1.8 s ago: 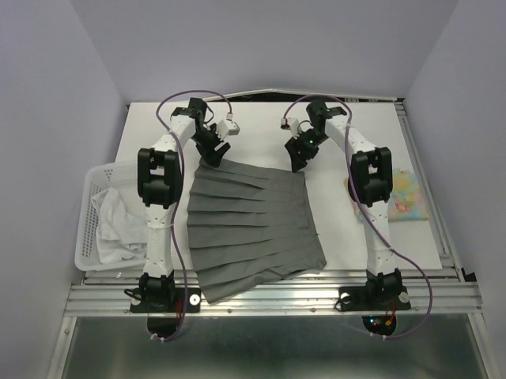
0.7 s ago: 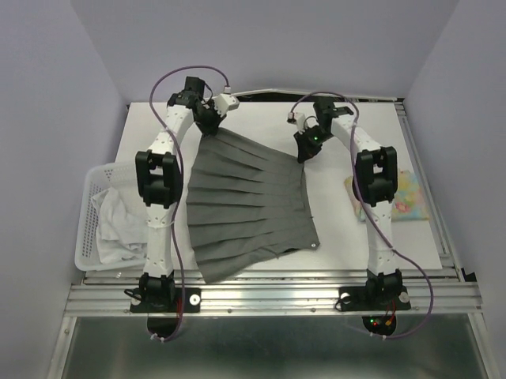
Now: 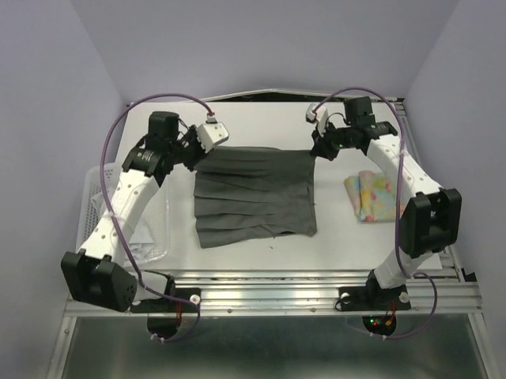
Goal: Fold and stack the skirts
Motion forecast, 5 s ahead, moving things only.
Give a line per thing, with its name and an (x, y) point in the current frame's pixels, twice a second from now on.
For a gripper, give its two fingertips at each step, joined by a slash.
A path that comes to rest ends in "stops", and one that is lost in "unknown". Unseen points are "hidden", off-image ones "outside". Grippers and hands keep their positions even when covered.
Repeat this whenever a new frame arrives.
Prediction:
grey pleated skirt: (255, 195) (251, 209) (253, 207) (251, 211) (249, 215) (248, 215) (249, 215) (254, 223) (263, 210) (271, 188) (273, 182)
robot's left gripper: (206, 153)/(206, 153) (208, 223)/(208, 223) (208, 210)/(208, 210) (204, 214)/(204, 214) (199, 216)/(206, 235) (253, 205)/(257, 219) (271, 227)/(272, 238) (236, 206)/(239, 211) (243, 196)/(244, 198) (253, 149)/(261, 156) (236, 168)/(237, 168)
robot's right gripper: (315, 153)/(315, 153) (312, 215)/(312, 215) (309, 192)/(309, 192) (312, 202)/(312, 202) (307, 236)/(310, 223) (313, 214)/(322, 209) (307, 168)/(316, 167) (293, 201)/(298, 199) (306, 228)/(306, 228) (304, 209)/(308, 209) (277, 180)/(283, 180)

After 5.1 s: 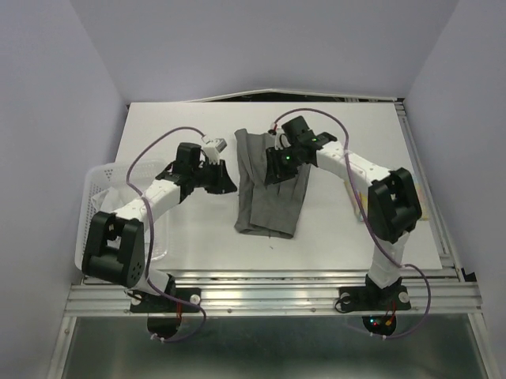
robot's left gripper: (237, 188)/(237, 188) (245, 200)/(245, 200) (253, 204)/(253, 204) (249, 203)/(249, 203) (249, 208)/(249, 208) (252, 213)/(252, 213) (245, 216)/(245, 216) (256, 217)/(256, 217) (254, 214)/(254, 214) (245, 215)/(245, 215) (246, 217)/(246, 217)
robot's right gripper: (266, 183)/(272, 182) (254, 200)/(264, 197) (253, 203)/(265, 200) (250, 196)/(263, 193) (248, 203)/(259, 201) (248, 205)/(260, 204) (248, 205)/(260, 204) (248, 206)/(260, 205) (255, 208)/(255, 208) (258, 203)/(258, 203) (250, 205)/(250, 205)

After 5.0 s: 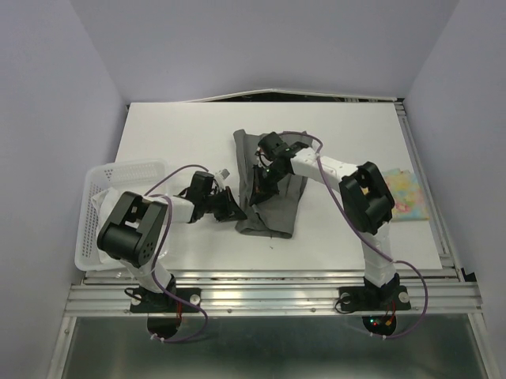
grey pleated skirt: (271, 182) (270, 180) (267, 178) (264, 176) (263, 174) (263, 174) (263, 174) (262, 175) (261, 176) (261, 176) (265, 192)
robot's left gripper: (246, 217)/(246, 217) (247, 217)/(247, 217) (237, 208)/(239, 208) (247, 210)/(247, 210) (244, 224)/(244, 224) (245, 223)/(245, 223) (247, 195)/(263, 211) (254, 212)/(252, 238) (264, 204)/(259, 226) (261, 212)/(259, 221) (259, 239)/(259, 239)
robot's right gripper: (250, 205)/(250, 205) (246, 210)/(246, 210) (244, 214)/(244, 214) (237, 211)/(242, 214) (248, 179)/(253, 182) (252, 167)/(256, 169) (253, 171)/(257, 173) (257, 179)/(262, 180) (258, 208)/(260, 209) (257, 207)/(260, 209) (254, 159)/(264, 158)

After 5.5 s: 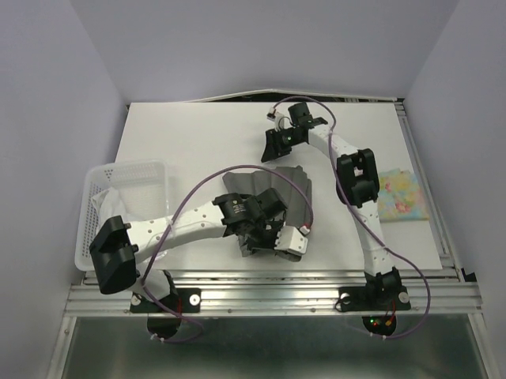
grey pleated skirt: (270, 208) (269, 213) (267, 216) (267, 214) (267, 214) (267, 215) (268, 202) (269, 197) (269, 196) (271, 194) (274, 191)
robot's left gripper: (268, 248)/(268, 248) (271, 202)/(271, 202) (272, 191)/(272, 191) (267, 179)/(268, 191) (259, 171)/(265, 181) (263, 198)/(267, 198) (258, 187)/(264, 187) (264, 185)/(273, 199) (263, 205)/(268, 229) (271, 208)/(273, 223) (269, 210)/(269, 211)
robot's right gripper: (264, 163)/(269, 161) (261, 193)/(261, 193) (259, 200)/(259, 200) (257, 196)/(259, 196) (273, 146)/(281, 145) (270, 204)/(275, 207) (270, 184)/(276, 187) (286, 175)/(305, 178) (298, 197)/(319, 202) (296, 196)/(314, 204) (293, 197)/(309, 206)

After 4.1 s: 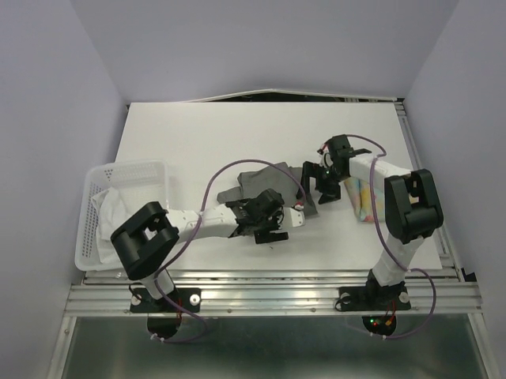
grey pleated skirt: (269, 196) (272, 193) (275, 191) (274, 190) (273, 190) (278, 188) (285, 187) (299, 169) (315, 155) (342, 141) (379, 147)
robot's left gripper: (264, 207)/(268, 232) (271, 213)/(271, 220) (270, 211)/(270, 214) (268, 210)/(270, 220) (246, 191)/(263, 199) (241, 219)/(257, 214) (262, 214)/(262, 214) (281, 194)/(281, 194) (298, 179)/(298, 179) (326, 165)/(326, 165) (354, 173)/(354, 173)
robot's right gripper: (298, 197)/(318, 202) (295, 198)/(313, 207) (292, 196)/(308, 205) (294, 194)/(302, 199) (300, 194)/(300, 194) (303, 193)/(303, 193) (309, 191)/(309, 191) (321, 169)/(321, 169) (338, 154)/(338, 154) (366, 140)/(366, 140) (417, 146)/(417, 146)

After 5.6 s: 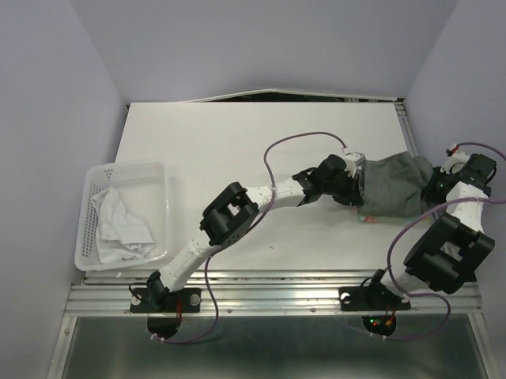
white skirt: (121, 229) (121, 229) (121, 229) (121, 229) (121, 229) (121, 229) (121, 229) (121, 229) (122, 229) (118, 219) (105, 185)
robot's left gripper: (362, 203)/(362, 203) (353, 208)/(362, 212) (325, 175)/(344, 184) (229, 130)/(251, 139) (96, 184)/(122, 197) (112, 227)/(120, 234) (87, 168)/(87, 168) (105, 213)/(123, 232) (105, 229)/(119, 249) (106, 222)/(112, 232) (82, 153)/(82, 153)
robot's right gripper: (424, 194)/(424, 194) (415, 195)/(430, 200) (424, 172)/(451, 177) (344, 156)/(365, 150) (299, 186)/(317, 178) (302, 186)/(321, 178) stops

